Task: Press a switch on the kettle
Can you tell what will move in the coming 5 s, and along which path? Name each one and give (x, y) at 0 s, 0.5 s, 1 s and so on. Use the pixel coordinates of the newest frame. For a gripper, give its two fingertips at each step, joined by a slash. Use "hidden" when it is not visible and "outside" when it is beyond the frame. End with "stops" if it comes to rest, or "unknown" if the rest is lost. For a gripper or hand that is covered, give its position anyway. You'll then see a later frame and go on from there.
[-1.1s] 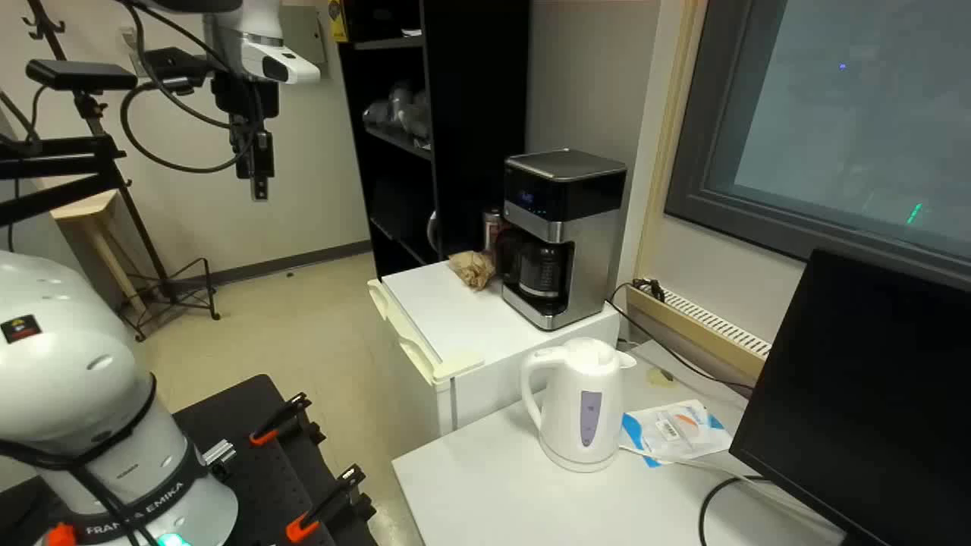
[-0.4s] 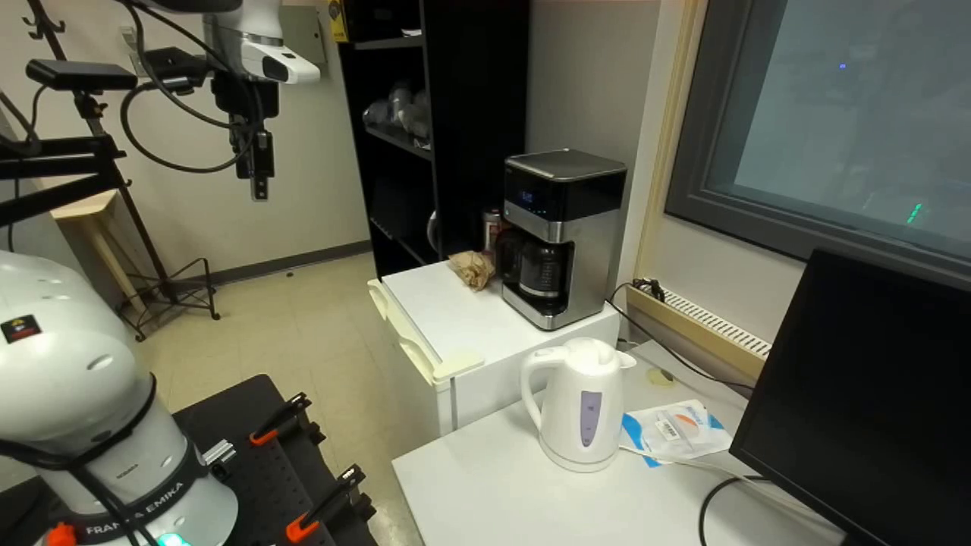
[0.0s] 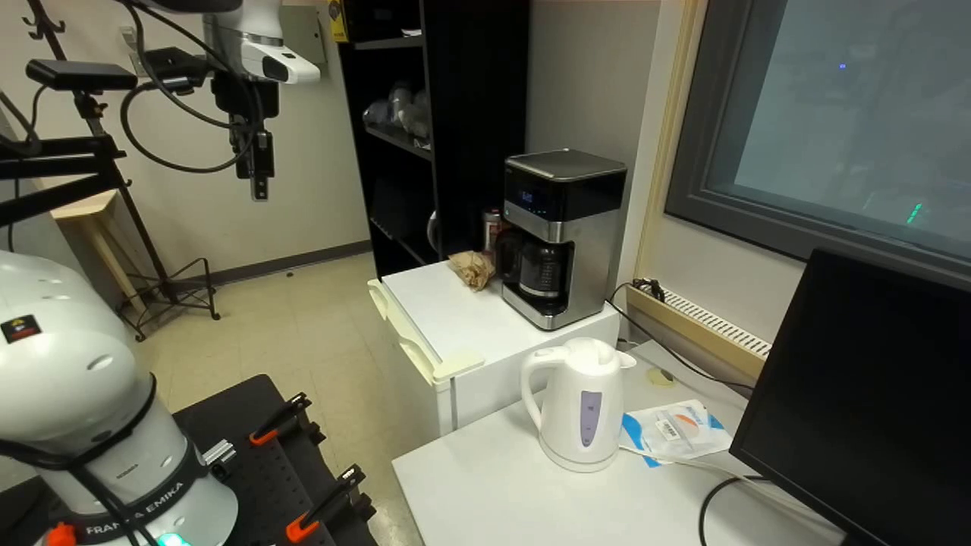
black robot gripper: (261, 199)/(256, 194) (271, 199)/(267, 194) (296, 203)/(291, 199) (326, 215)/(321, 209) (369, 229)/(364, 224) (413, 249)/(407, 245) (447, 266)/(441, 261) (476, 280)/(470, 275) (500, 292)/(494, 288) (512, 306)/(507, 301) (518, 320)/(514, 316)

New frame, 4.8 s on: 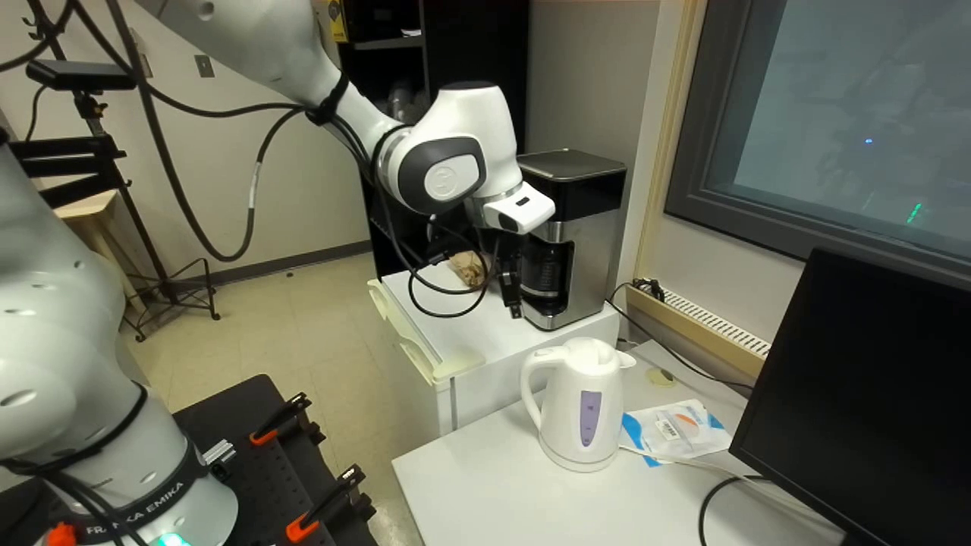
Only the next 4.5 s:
black robot gripper: (517, 317)/(513, 312) (520, 325)/(516, 320) (523, 333)/(519, 328) (529, 335)/(524, 332) (536, 343)/(532, 340) (540, 351)/(535, 348) (540, 352)/(536, 349) (540, 352)/(536, 349) (533, 351)/(529, 348) (526, 351)/(522, 347)

